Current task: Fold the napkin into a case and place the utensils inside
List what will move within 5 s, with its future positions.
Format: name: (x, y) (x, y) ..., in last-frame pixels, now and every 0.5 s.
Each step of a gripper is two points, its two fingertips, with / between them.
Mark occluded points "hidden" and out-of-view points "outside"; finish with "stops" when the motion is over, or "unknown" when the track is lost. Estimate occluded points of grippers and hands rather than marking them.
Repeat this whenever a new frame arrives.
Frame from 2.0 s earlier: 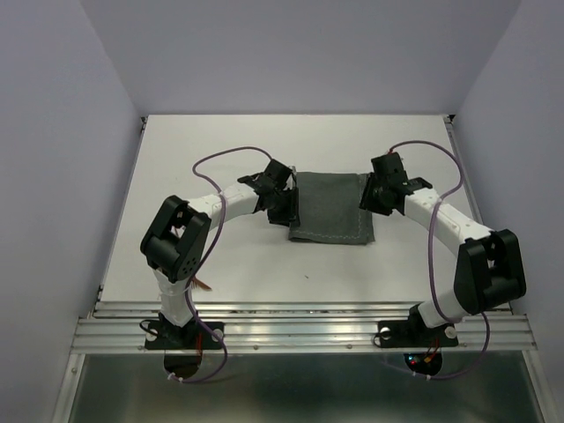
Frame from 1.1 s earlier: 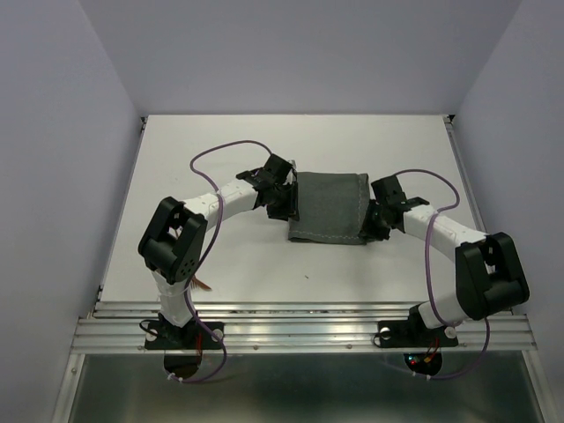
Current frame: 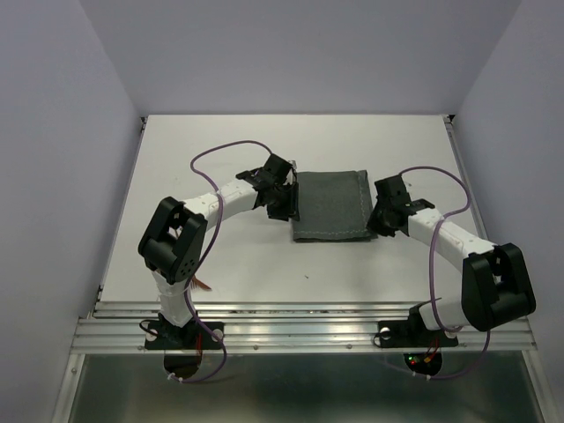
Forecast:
robot's left gripper: (289, 219)/(300, 219) (293, 219)/(303, 219) (295, 221)/(305, 221) (295, 222)/(305, 222) (295, 222)/(305, 222) (299, 227)/(309, 227) (308, 235)/(316, 235) (307, 232)/(315, 232) (303, 231)/(309, 231) (301, 238)/(307, 238) (307, 236)/(308, 236)
robot's right gripper: (371, 229)/(371, 229) (377, 228)/(379, 229) (369, 231)/(387, 236) (374, 227)/(378, 228) (371, 230)/(371, 230) (372, 233)/(372, 233) (372, 233)/(372, 233) (378, 222)/(386, 225) (378, 225)/(378, 225) stops

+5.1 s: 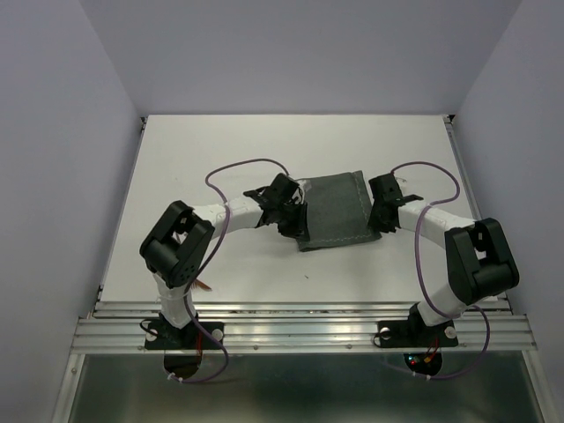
dark grey napkin: (336, 211) (333, 215) (327, 222) stops
robot's left gripper: (307, 239)/(309, 239) (303, 248)/(305, 248) (299, 227)/(301, 228) (296, 192)/(299, 192) (297, 196)/(299, 196) (289, 184)/(292, 184) (277, 198)/(282, 198) (275, 202)/(280, 202) stops
robot's right gripper: (376, 228)/(376, 228) (374, 235)/(374, 235) (371, 214)/(373, 215) (356, 184)/(357, 184) (360, 188)/(360, 188) (365, 183)/(373, 185) (366, 244)/(377, 249) (361, 249)/(370, 254) (361, 242)/(361, 242) (335, 212)/(335, 212) (313, 196)/(313, 196)

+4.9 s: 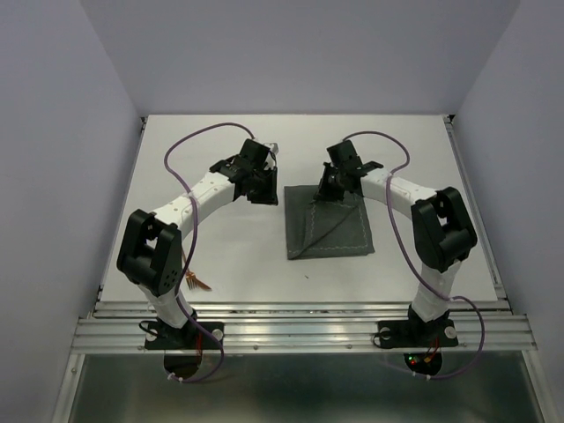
robot's left gripper: (272, 203)/(278, 203) (272, 204)/(277, 204) (272, 204)/(277, 204) (272, 205)/(277, 205) (289, 220)/(289, 220) (300, 236)/(300, 236) (294, 242)/(294, 242) (295, 239)/(295, 239) (291, 252)/(291, 252) (291, 252)/(291, 252) (300, 221)/(300, 221)
robot's right gripper: (315, 197)/(315, 197) (304, 190)/(304, 190) (296, 191)/(296, 191) (290, 188)/(299, 190) (312, 180)/(315, 181) (330, 214)/(330, 214) (330, 203)/(330, 203) (342, 194)/(342, 194) (347, 191)/(347, 191) (348, 190)/(348, 190) (359, 178)/(359, 178)

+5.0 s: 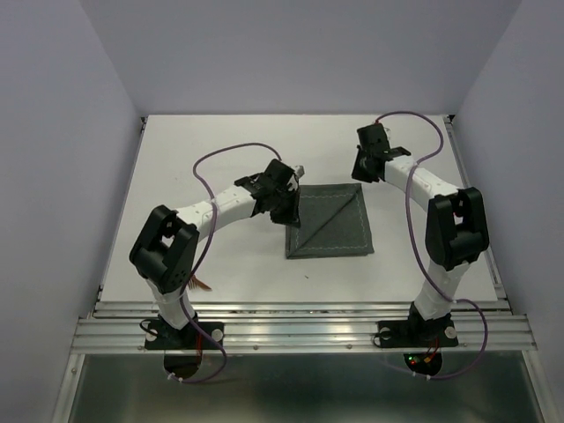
robot's left gripper: (299, 225)/(299, 225) (292, 195)/(299, 194) (289, 195)/(298, 194) (291, 196)/(295, 196) (293, 196)/(293, 196) (293, 196)/(293, 196) (293, 194)/(294, 194) (283, 187)/(298, 186) (292, 223)/(292, 223) (295, 241)/(295, 241) (296, 225)/(296, 225)
robot's right gripper: (358, 177)/(359, 177) (362, 183)/(364, 183) (363, 187)/(365, 188) (363, 187)/(366, 188) (362, 188)/(364, 188) (355, 190)/(356, 191) (351, 191)/(352, 192) (351, 190)/(352, 191) (345, 192)/(346, 192) (337, 207)/(338, 208) (343, 187)/(345, 187)

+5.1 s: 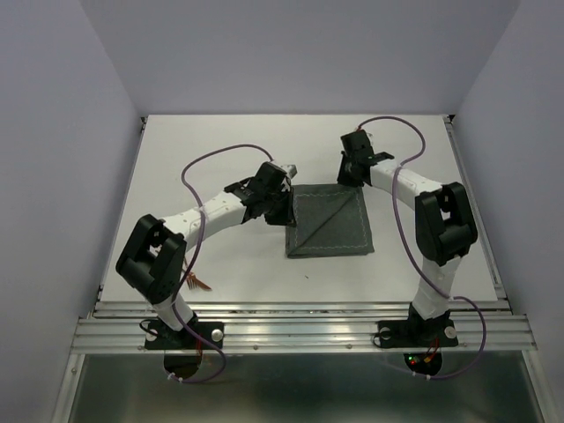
robot's left gripper: (296, 225)/(296, 225) (291, 243)/(291, 243) (290, 235)/(290, 235) (288, 231)/(288, 231) (272, 218)/(272, 218) (246, 218)/(246, 218) (245, 226)/(245, 226) (247, 227)/(247, 227) (245, 227)/(245, 227) stops
robot's right gripper: (343, 181)/(345, 182) (343, 185)/(345, 185) (350, 176)/(352, 177) (351, 186)/(352, 186) (350, 178)/(353, 179) (306, 232)/(306, 232) (298, 240)/(298, 240) (294, 245)/(294, 245) (295, 215)/(297, 215) (297, 198)/(298, 198) (286, 217)/(287, 216)

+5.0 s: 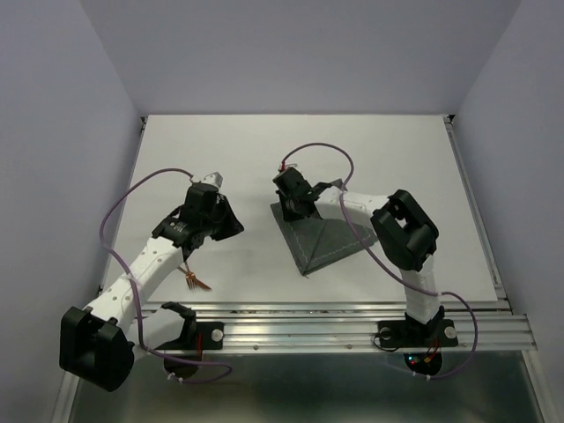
dark grey napkin: (323, 226) (322, 232) (322, 232) (322, 232) (322, 231) (321, 230) (321, 230) (320, 231) (317, 234) (313, 235) (310, 236)
robot's left gripper: (242, 228)/(242, 227) (248, 235)/(253, 233) (251, 235)/(256, 232) (251, 235)/(257, 232) (254, 236)/(271, 226) (264, 238)/(280, 227) (274, 231)/(284, 222) (280, 229)/(280, 229) (277, 229)/(277, 229) stops
robot's right gripper: (286, 217)/(287, 216) (293, 229)/(302, 226) (299, 259)/(311, 252) (297, 266)/(307, 259) (302, 260)/(302, 260) (300, 255)/(300, 255) (300, 255)/(300, 255) (295, 260)/(303, 255) (289, 266)/(303, 257) (283, 267)/(298, 256) (282, 270)/(293, 261)

